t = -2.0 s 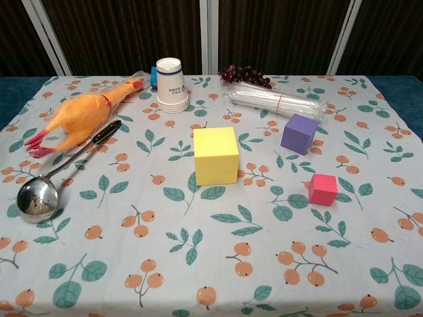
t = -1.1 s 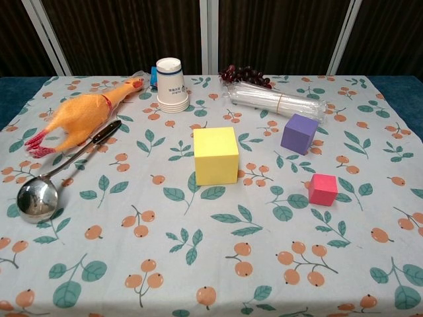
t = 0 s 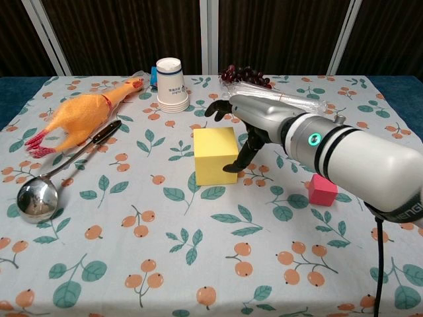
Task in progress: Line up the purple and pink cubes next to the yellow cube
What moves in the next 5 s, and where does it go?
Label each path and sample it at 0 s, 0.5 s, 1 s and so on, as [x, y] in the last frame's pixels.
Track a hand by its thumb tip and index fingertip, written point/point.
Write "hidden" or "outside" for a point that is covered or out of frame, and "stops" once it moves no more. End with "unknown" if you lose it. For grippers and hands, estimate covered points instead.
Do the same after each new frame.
yellow cube: [216, 156] [215, 151] [222, 141] stops
purple cube: hidden hidden hidden [299, 134] [299, 134] [299, 134] [304, 129] [305, 131] [305, 131] [281, 135] [265, 141]
five-fingered robot hand: [224, 169]/[216, 120] [219, 160]/[211, 126] [226, 151]/[220, 117] [256, 141]/[256, 95] [306, 141]/[309, 105] [303, 145]/[308, 113] [307, 135]/[314, 111] [312, 139]/[308, 117] [310, 137]/[305, 116] [287, 142]/[281, 119] [270, 148]/[264, 124]

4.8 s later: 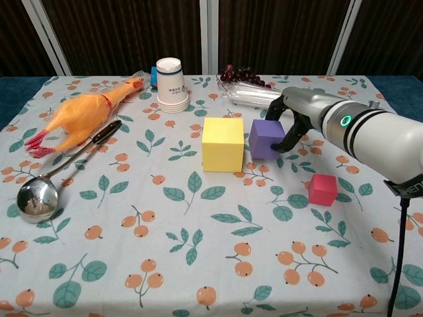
purple cube: [267, 139] [262, 143] [259, 147] stops
pink cube: [323, 190] [323, 190] [323, 190] [323, 190] [323, 190] [323, 190] [323, 190] [323, 190] [322, 190] [323, 175] [313, 149]
five-fingered robot hand: [272, 147]/[266, 123] [266, 151]/[261, 127] [263, 155]/[258, 130] [263, 157]/[256, 132] [266, 156]/[259, 122] [308, 149]/[287, 111] [347, 167]/[311, 137] [346, 186]/[304, 162] [337, 191]/[304, 173] [336, 180]/[314, 166] [322, 155]/[308, 138]

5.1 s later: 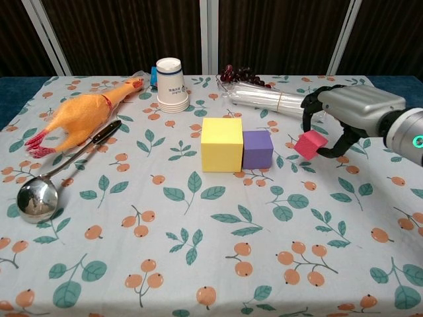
yellow cube: [222, 145] [222, 145] [222, 145] [219, 145] [219, 145] [219, 145] [219, 145] [219, 145] [219, 145] [217, 145] [212, 145]
purple cube: [258, 149] [258, 149] [258, 149] [254, 150] [254, 149] [254, 149] [254, 149] [254, 149] [254, 149] [251, 149] [246, 149]
pink cube: [311, 145] [290, 146] [286, 148] [280, 151] [282, 150] [282, 149] [282, 149] [280, 151] [279, 152] [275, 153] [268, 153]
five-fingered robot hand: [318, 151]/[307, 133] [295, 151]/[288, 133] [289, 153]/[283, 136] [283, 157]/[277, 138] [284, 154]/[275, 127] [301, 162]/[289, 134] [312, 173]/[300, 148] [305, 177]/[293, 152] [302, 177]/[290, 152] [296, 179]/[285, 153] [290, 180]/[279, 154]

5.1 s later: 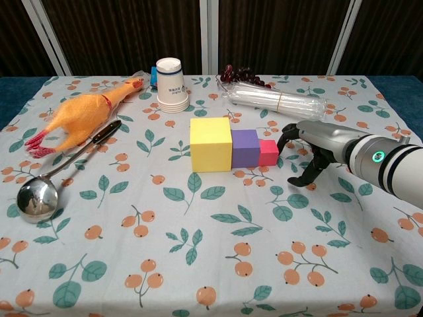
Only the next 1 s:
five-fingered robot hand: [288, 180]/[278, 155] [303, 174]/[290, 147] outside

